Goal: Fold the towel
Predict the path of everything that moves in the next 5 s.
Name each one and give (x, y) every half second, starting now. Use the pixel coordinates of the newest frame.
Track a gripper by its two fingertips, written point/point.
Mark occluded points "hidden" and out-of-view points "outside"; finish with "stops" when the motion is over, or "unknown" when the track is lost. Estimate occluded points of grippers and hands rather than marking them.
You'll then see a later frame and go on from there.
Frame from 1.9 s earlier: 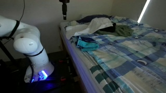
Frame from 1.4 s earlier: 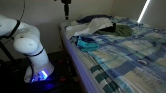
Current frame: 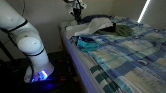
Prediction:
gripper: (79, 24)/(76, 20) (80, 24)/(78, 20) (86, 26)/(84, 21) (93, 25)/(90, 20) (98, 24)/(95, 20) (101, 27)/(98, 22) (104, 25)/(101, 20) (105, 23)/(103, 18) (106, 22)/(103, 17) (104, 26)/(102, 21) (102, 31)/(100, 25)

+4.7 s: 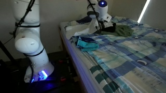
white towel: (89, 27) (89, 27) (89, 27) (88, 27) (86, 27) (85, 27) (84, 27) (84, 27) (83, 27) stops
gripper: (103, 29)/(101, 23) (101, 33)/(100, 27) (102, 31)/(101, 28) (102, 28)/(101, 28) (100, 25)/(100, 25) (99, 23)/(99, 22) (98, 21)/(98, 21) (98, 20)/(98, 20) (96, 20)/(96, 20) (93, 20)/(93, 20) (93, 21)/(93, 20)

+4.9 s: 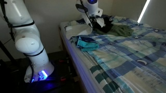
white towel: (82, 27) (82, 28) (81, 28) (80, 28) (79, 28) (79, 28) (78, 28) (76, 29) (75, 29) stops
gripper: (93, 21)/(93, 21) (89, 19)/(88, 19) (84, 18)/(84, 18) (78, 20)/(78, 19) (75, 23)/(75, 22) (74, 24)/(74, 23) (74, 24)/(73, 24) (67, 25)/(67, 25) (65, 27)/(64, 27) (65, 28)/(65, 28) (66, 28)/(66, 28)

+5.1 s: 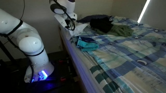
white towel: (75, 30) (74, 29) (72, 29) (71, 30) stops
gripper: (66, 28)/(66, 28) (64, 28)/(64, 28) (60, 29)/(60, 28) (60, 32)/(59, 32) (63, 34)/(63, 34) (64, 35)/(62, 34) (65, 35)/(60, 31) (65, 32)/(58, 28) (64, 28)/(57, 25) (66, 26)/(60, 23) (70, 28)/(64, 25)

